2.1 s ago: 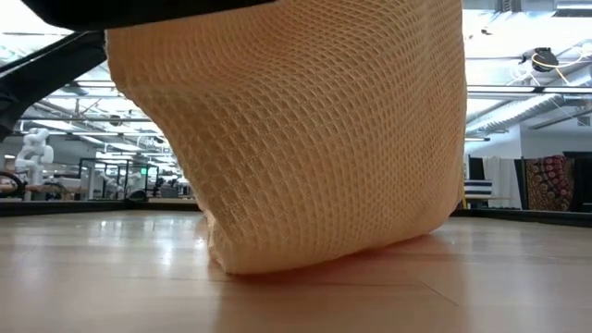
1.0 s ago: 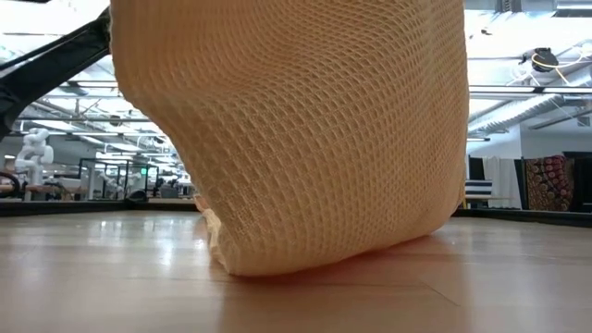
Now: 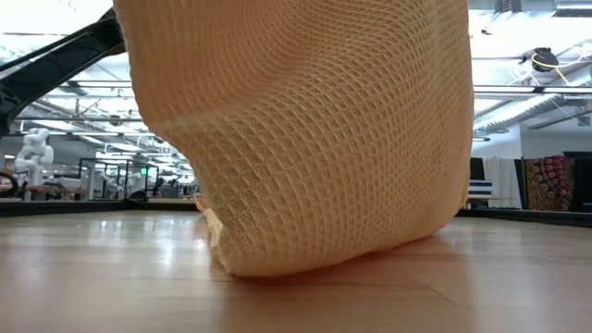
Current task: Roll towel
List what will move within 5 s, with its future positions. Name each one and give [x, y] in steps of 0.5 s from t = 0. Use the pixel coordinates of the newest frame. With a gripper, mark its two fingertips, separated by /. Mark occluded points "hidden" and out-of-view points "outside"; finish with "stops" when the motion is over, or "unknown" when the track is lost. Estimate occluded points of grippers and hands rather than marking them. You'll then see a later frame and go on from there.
orange waffle-weave towel: [316, 118] [316, 118] [316, 118] [319, 119] [314, 118] [308, 116] [303, 115] [303, 114] [302, 114] [304, 114] [310, 113]
robot's left gripper: [253, 198]/[266, 182] [258, 200]/[272, 186] [260, 196]/[267, 189] [261, 182]/[261, 182] [313, 119]/[313, 119] [327, 146]/[327, 146] [346, 158]/[346, 158] [345, 175]/[347, 175] [324, 164]/[331, 162] [265, 182]/[272, 176] [243, 196]/[256, 189]

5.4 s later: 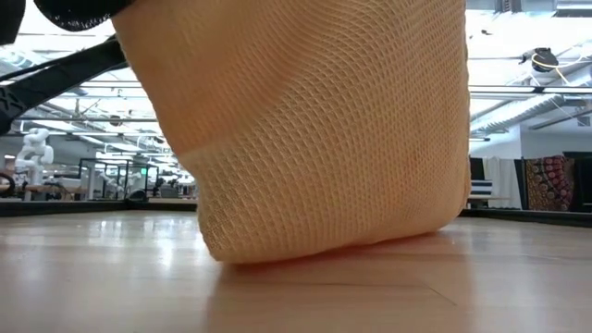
orange waffle-weave towel: [314, 113] [297, 115] [212, 110] [174, 120] [174, 119] [178, 122] [189, 130] [203, 139] [217, 148] [208, 134] [208, 128]
robot's left gripper: [241, 208]/[256, 201] [250, 208]/[250, 207] [227, 193]/[228, 193] [216, 181]/[223, 176] [258, 156]/[267, 148] [280, 157]/[286, 146] [258, 66]/[261, 38] [227, 71]/[234, 52] [205, 171]/[223, 166] [203, 206]/[220, 200] [241, 184]/[241, 184]

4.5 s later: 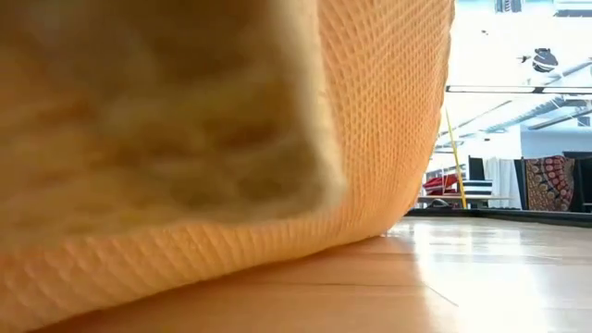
orange waffle-weave towel: [208, 134] [208, 128] [240, 118] [242, 116] [242, 130] [236, 127] [275, 132] [303, 128] [298, 122] [305, 122] [318, 131]
robot's left gripper: [203, 206]/[220, 200] [241, 184]/[241, 184] [263, 146]/[263, 146] [271, 109]/[271, 109] [239, 184]/[245, 183] [248, 150]/[263, 142] [261, 118]/[269, 99] [223, 57]/[232, 31] [180, 89]/[191, 63] [221, 36]/[227, 3] [231, 19]/outside
robot's right gripper: outside outside outside outside outside outside [363, 3]/[363, 4] outside outside outside outside

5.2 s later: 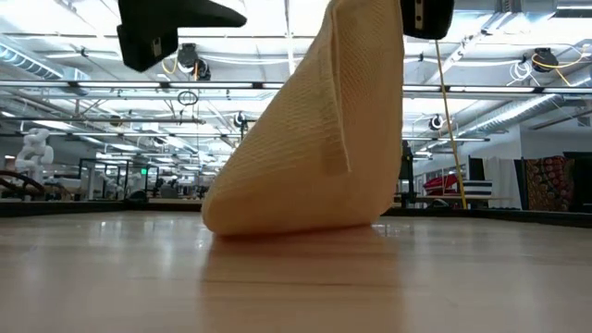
orange waffle-weave towel: [321, 135] [320, 148] [319, 151] [317, 154] [312, 147] [300, 126] [289, 104] [275, 116] [260, 135] [261, 156] [271, 176]
robot's left gripper: [245, 19]/outside [260, 96]/[280, 41] [199, 184]/[216, 176] [233, 69]/[252, 30] [261, 107]/[294, 57] [248, 129]/[250, 128] outside [140, 39]/[140, 38] [43, 55]/[42, 53] [71, 111]/[70, 109] [27, 146]/outside
robot's right gripper: outside [355, 21]/[355, 21] [352, 29]/[352, 30] [341, 44]/[341, 44] [339, 47]/[339, 48] [347, 37]/[347, 38] outside outside [518, 11]/[517, 13] [468, 43]/[467, 45] [449, 49]/[448, 51]

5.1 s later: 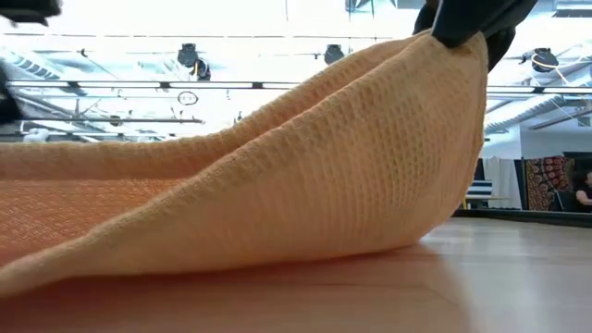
orange waffle-weave towel: [273, 180] [270, 184] [268, 190] [265, 183] [262, 177] [259, 171] [261, 169] [263, 167] [271, 158] [284, 144] [296, 130]
robot's left gripper: outside outside outside outside outside outside outside outside outside [32, 134]/[31, 133] outside
robot's right gripper: [444, 51]/[443, 53] [402, 68]/[402, 69] [407, 67]/[407, 68] [409, 63]/[409, 64] outside outside outside outside/[435, 2] outside outside outside

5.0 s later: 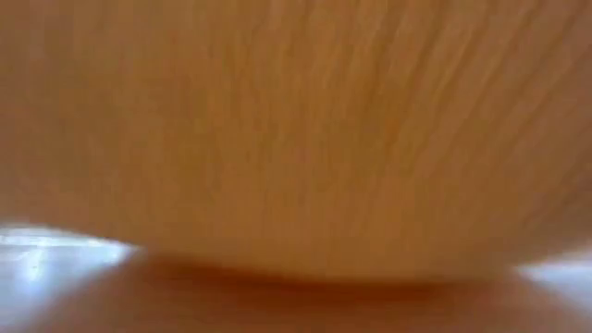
orange waffle-weave towel: [296, 130] [296, 126] [310, 130] [326, 135] [316, 124] [305, 113] [302, 104] [309, 96] [312, 92] [306, 99] [318, 113]
robot's right gripper: outside outside outside [387, 19]/[387, 20] outside outside outside outside outside outside outside

